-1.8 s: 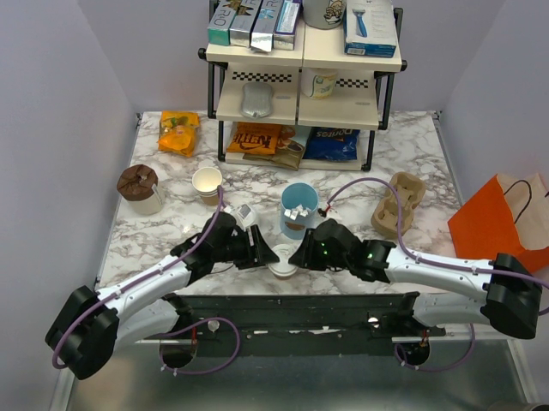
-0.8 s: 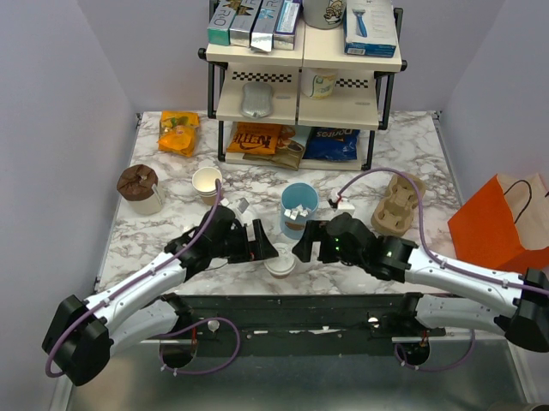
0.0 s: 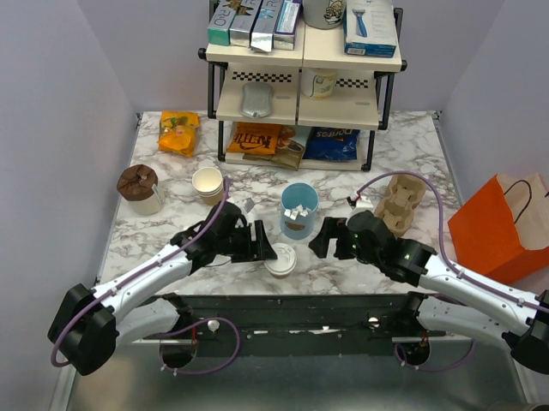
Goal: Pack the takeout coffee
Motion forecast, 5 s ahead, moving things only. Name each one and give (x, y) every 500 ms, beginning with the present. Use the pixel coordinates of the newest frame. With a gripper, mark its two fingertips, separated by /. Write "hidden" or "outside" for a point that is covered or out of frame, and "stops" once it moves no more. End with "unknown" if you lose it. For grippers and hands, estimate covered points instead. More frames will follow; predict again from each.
lidded paper coffee cup: (280, 260) (292, 258) (304, 255) (315, 245) (327, 221) (340, 194) stops
brown cardboard cup carrier stack: (398, 205) (398, 205) (398, 205) (398, 205) (398, 205) (398, 205) (398, 205) (398, 205) (379, 219) (354, 234) (332, 246)
robot's left gripper: (259, 258)/(276, 256) (284, 256)/(295, 254) (291, 252)/(307, 250) (274, 245)/(296, 242) (251, 228)/(273, 221) (254, 220)/(276, 214) (263, 240)/(284, 239) (269, 246)/(289, 249) (275, 242)/(295, 246) (275, 237)/(296, 241) (261, 239)/(282, 241)
robot's right gripper: (311, 243)/(336, 242) (309, 248)/(332, 246) (310, 251)/(324, 251) (321, 243)/(328, 244) (345, 220)/(351, 222) (350, 188)/(362, 194) (353, 172)/(376, 183) (375, 200)/(399, 212) (358, 221)/(378, 227) (315, 254)/(332, 257) (294, 250)/(312, 251)

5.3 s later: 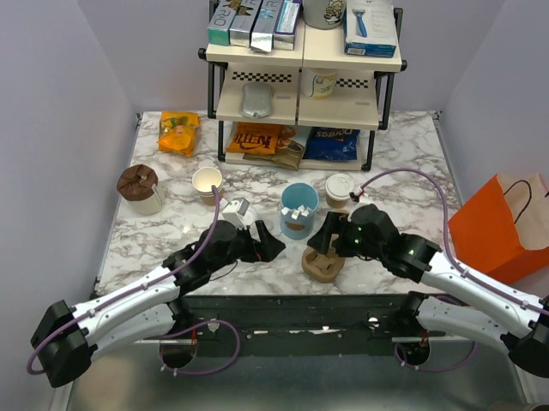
blue cup of white sticks: (298, 211) (298, 211) (300, 201) (300, 189) (299, 179) stops
robot's left gripper: (263, 243)/(284, 245) (280, 238)/(298, 237) (287, 223)/(304, 220) (289, 198)/(305, 193) (293, 214)/(315, 210) (303, 238)/(324, 240) (310, 233)/(331, 236) (314, 233)/(335, 236) (317, 230)/(337, 232) (315, 233)/(332, 234) (319, 235)/(336, 237)
robot's right gripper: (310, 240)/(333, 242) (333, 234)/(356, 239) (337, 233)/(361, 238) (339, 230)/(365, 236) (343, 217)/(368, 225) (342, 215)/(366, 223) (344, 217)/(366, 226) (341, 218)/(363, 227) (337, 216)/(355, 222) (332, 213)/(348, 218) (339, 219)/(357, 226)

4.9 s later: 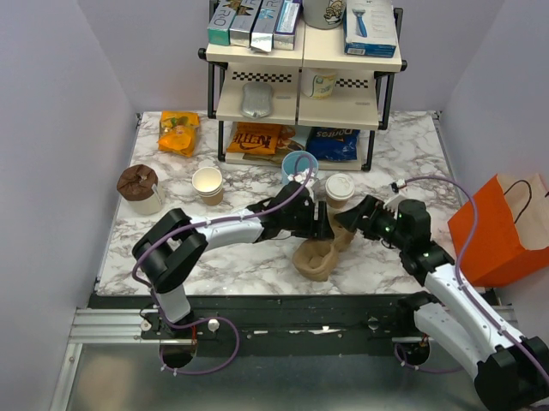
brown cardboard cup carrier stack: (326, 244) (334, 251) (334, 251) (334, 251) (334, 251) (334, 251) (331, 255) stops
robot's left gripper: (316, 234)/(334, 236) (315, 236)/(334, 239) (275, 244)/(297, 246) (261, 251)/(283, 251) (261, 252)/(283, 253) (261, 252)/(283, 253) (272, 264)/(290, 268) (279, 267)/(296, 270) (281, 268)/(297, 269) (283, 270)/(300, 270) (285, 267)/(302, 267)
robot's right gripper: (335, 216)/(352, 222) (347, 232)/(370, 235) (312, 270)/(329, 255) (313, 280)/(321, 269) (315, 278)/(319, 272) (314, 275)/(315, 274) (308, 273)/(308, 273) (302, 270)/(302, 270) (301, 269)/(301, 269) (303, 270)/(303, 270) (306, 266)/(306, 266)

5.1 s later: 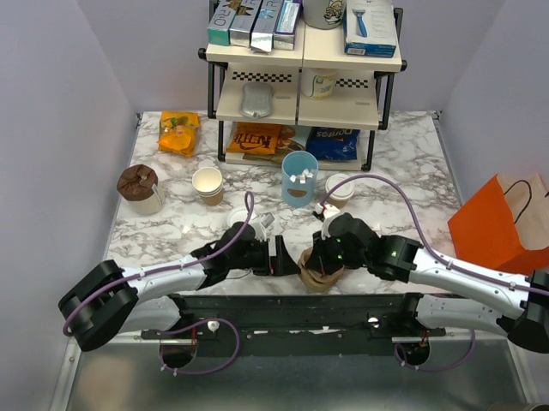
brown cardboard cup carrier stack: (331, 255) (322, 258) (315, 261) (310, 265) (308, 266) (307, 267) (303, 269) (306, 272) (312, 277) (305, 277) (305, 277)
robot's left gripper: (282, 270)/(300, 270) (274, 278)/(293, 280) (272, 270)/(292, 273) (270, 270)/(291, 272) (268, 273)/(288, 275) (267, 277)/(287, 279) (261, 282)/(281, 286) (250, 285)/(271, 288) (254, 276)/(275, 277) (248, 268)/(270, 266) (245, 274)/(266, 270)
robot's right gripper: (306, 264)/(306, 264) (303, 254)/(303, 254) (304, 252)/(304, 252) (300, 261)/(300, 261) (295, 266)/(307, 252) (317, 248)/(345, 249) (326, 251)/(338, 251) (322, 242)/(328, 241) (301, 243)/(303, 240) (291, 243)/(298, 228) (279, 271)/(285, 255)

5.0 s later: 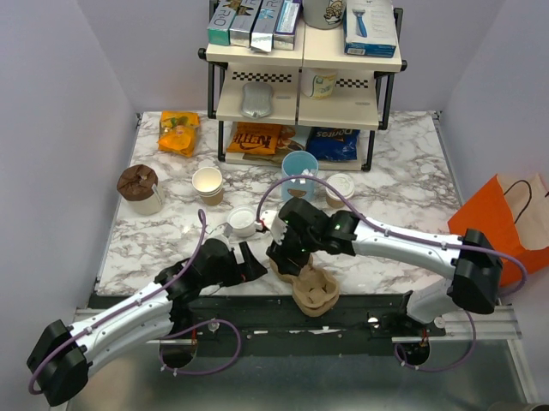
robot's left gripper: (245, 275)/(266, 270) (251, 274)/(270, 270) (251, 275)/(271, 270) (253, 275)/(273, 271) (254, 277)/(273, 272) (253, 277)/(273, 272) (253, 277)/(273, 272) (254, 276)/(273, 271) (255, 271)/(272, 265) (254, 270)/(271, 263) (254, 268)/(269, 260)
robot's right gripper: (280, 273)/(285, 257) (279, 277)/(284, 265) (280, 275)/(282, 271) (280, 274)/(280, 273) (274, 268)/(274, 268) (273, 271)/(278, 263) (277, 266)/(277, 265) (276, 264)/(276, 264) stops

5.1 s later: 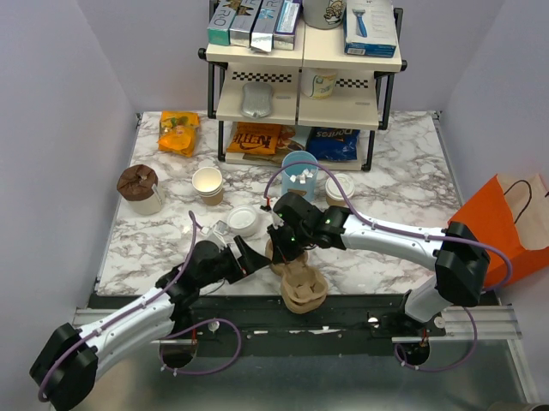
robot's left gripper: (254, 268)/(270, 260) (256, 268)/(272, 259) (259, 269)/(276, 260) (260, 269)/(277, 260) (257, 270)/(275, 261) (256, 270)/(274, 261) (256, 269)/(274, 261) (258, 262)/(275, 254) (261, 260)/(277, 252) (265, 260)/(282, 252) (263, 264)/(280, 255)
robot's right gripper: (274, 262)/(274, 262) (275, 261)/(275, 261) (278, 261)/(278, 261) (276, 253)/(276, 253) (272, 248)/(280, 243) (279, 256)/(289, 250) (285, 254)/(285, 254) (280, 255)/(280, 255) (279, 255)/(279, 255) (286, 252)/(286, 252) (281, 246)/(281, 246)

